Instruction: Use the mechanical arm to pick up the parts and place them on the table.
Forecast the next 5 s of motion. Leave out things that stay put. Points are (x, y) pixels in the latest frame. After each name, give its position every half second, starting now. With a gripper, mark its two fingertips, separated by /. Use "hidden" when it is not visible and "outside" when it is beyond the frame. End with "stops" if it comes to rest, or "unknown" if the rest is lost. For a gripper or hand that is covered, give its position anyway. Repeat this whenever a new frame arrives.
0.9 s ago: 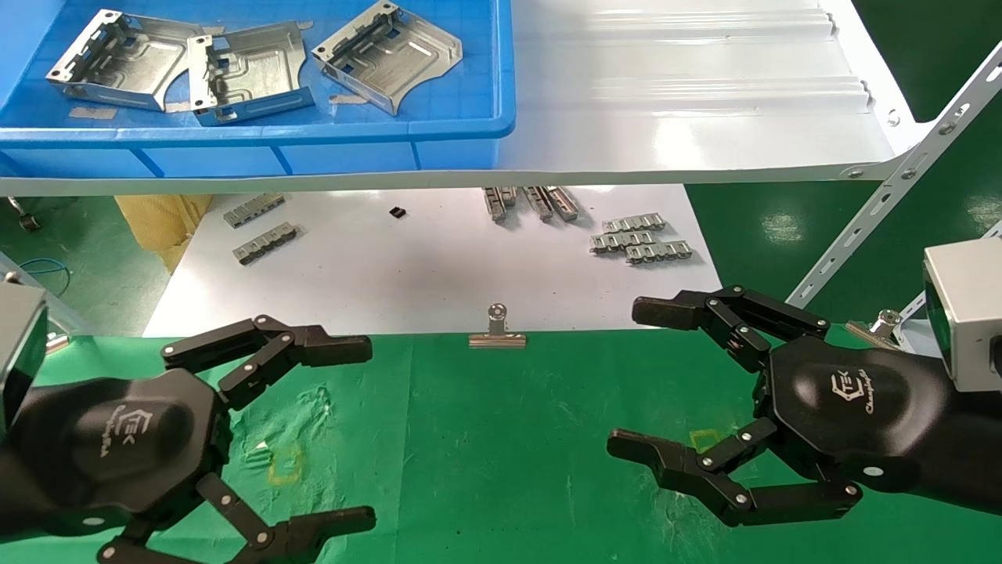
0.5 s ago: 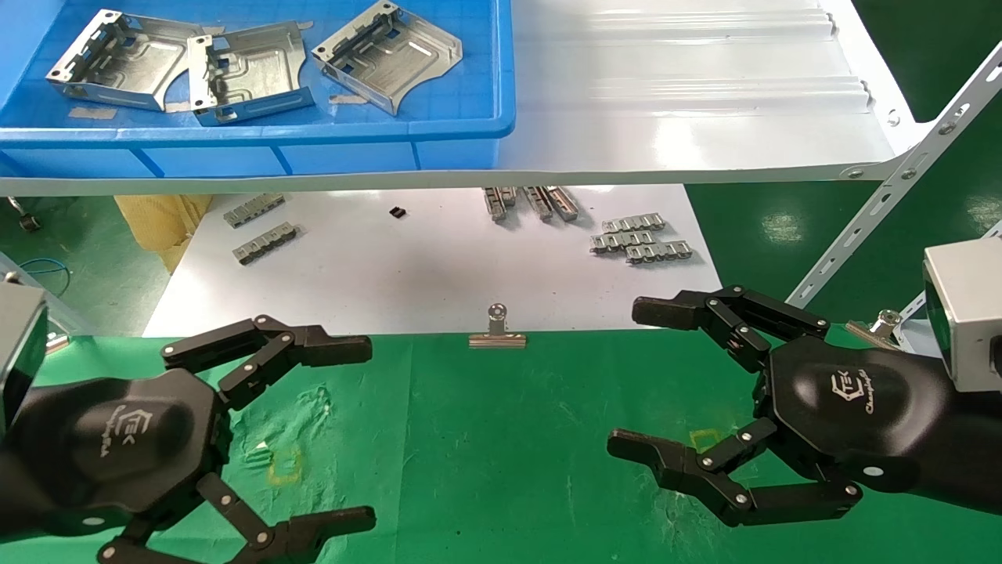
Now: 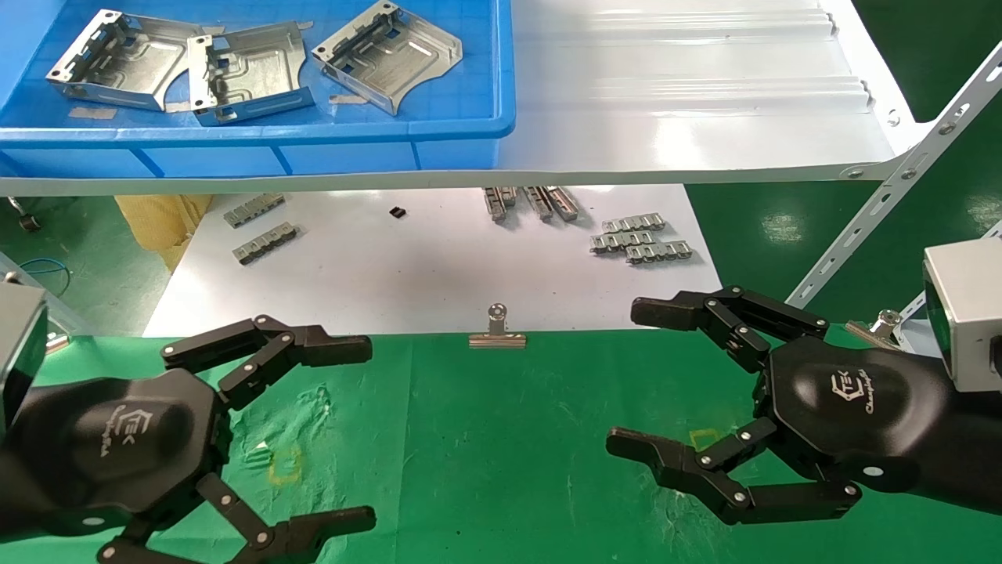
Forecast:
stamped metal bracket: (249, 72) (249, 72) (249, 72) (249, 72) (249, 72) (249, 72) (249, 73) (245, 70) (270, 88) (349, 148) (348, 280)
left gripper: (371, 348)/(374, 517) (346, 161)/(389, 272) (251, 27)/(320, 75) (206, 28)/(260, 36) (199, 48)/(244, 48) (198, 65)/(238, 63) (202, 68)/(228, 65) (201, 60)/(216, 57) (230, 58)/(242, 62) (318, 79)/(330, 101) (336, 203)/(343, 231)
right gripper: (632, 310)/(607, 442) (617, 321)/(597, 420) (602, 343)/(592, 389) (598, 357)/(594, 371) stops

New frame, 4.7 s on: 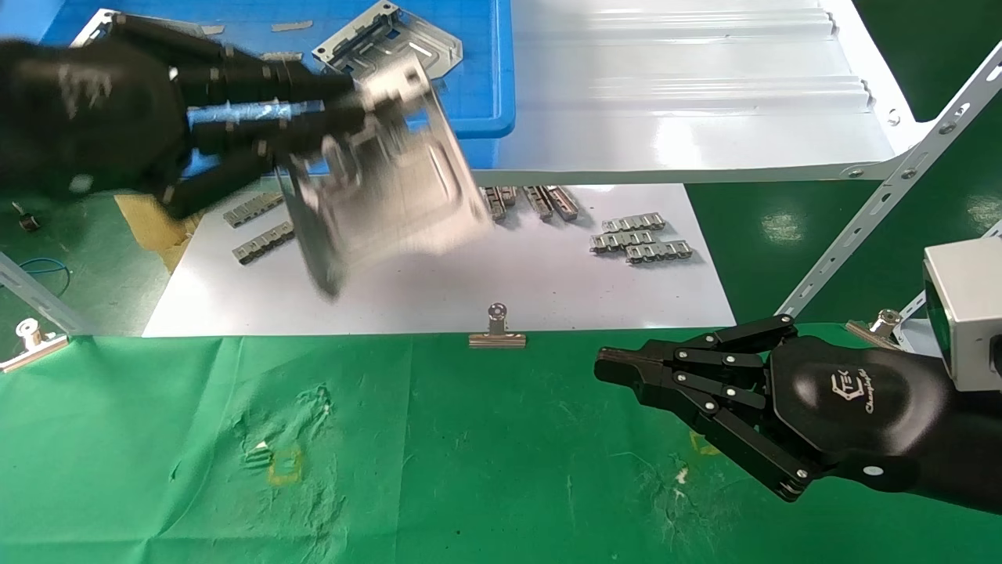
stamped metal bracket: (380, 172) (326, 353) (287, 471) (272, 487) stops
left gripper: (354, 88)/(365, 116) (324, 281)/(329, 307) (302, 409)/(301, 433) (291, 428)/(288, 451) (289, 418)/(287, 449) (302, 396)/(302, 453) (331, 383)/(332, 501) (346, 373)/(349, 512) (360, 367)/(367, 517) (369, 356)/(374, 519) (371, 348)/(374, 519)
right gripper: (598, 359)/(595, 368) (598, 359)/(595, 368) (598, 359)/(595, 368) (598, 359)/(595, 368) (598, 359)/(595, 368) (598, 359)/(595, 368) (598, 358)/(595, 370) (603, 340)/(592, 390) (620, 319)/(599, 422) (631, 311)/(607, 440) (634, 310)/(609, 443)

